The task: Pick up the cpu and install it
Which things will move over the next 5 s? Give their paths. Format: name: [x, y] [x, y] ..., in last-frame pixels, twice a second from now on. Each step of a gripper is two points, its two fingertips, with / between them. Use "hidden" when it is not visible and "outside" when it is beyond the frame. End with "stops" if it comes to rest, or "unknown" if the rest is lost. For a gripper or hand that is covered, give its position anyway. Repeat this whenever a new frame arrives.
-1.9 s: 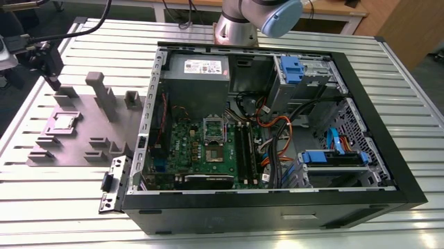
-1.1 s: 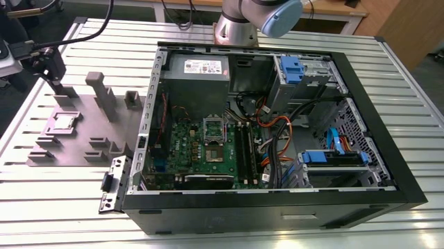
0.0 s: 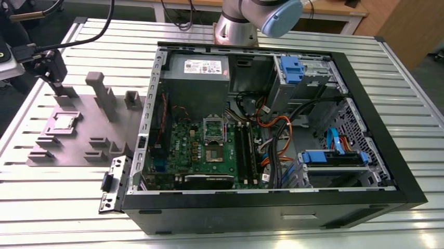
gripper: [64, 97]/[32, 97] [64, 97]/[32, 97] [64, 97]/[32, 97] [64, 99]/[33, 99] [66, 103]/[36, 103] [68, 106]/[38, 106] [70, 110]/[40, 110] [73, 113]/[44, 113] [73, 113]/[44, 114] [74, 115]/[45, 115] [74, 117]/[49, 118]

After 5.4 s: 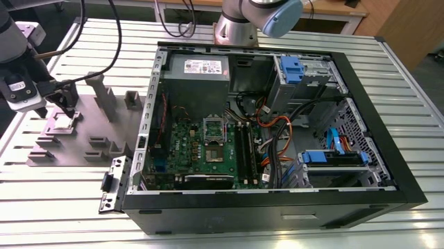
gripper: [75, 119]/[51, 119] [77, 121]/[53, 121] [77, 121]/[54, 121] [77, 121]/[54, 121] [77, 121]/[54, 121] [77, 122]/[53, 122] [77, 122]/[53, 122] [79, 122]/[52, 122] [80, 125]/[54, 124] stops

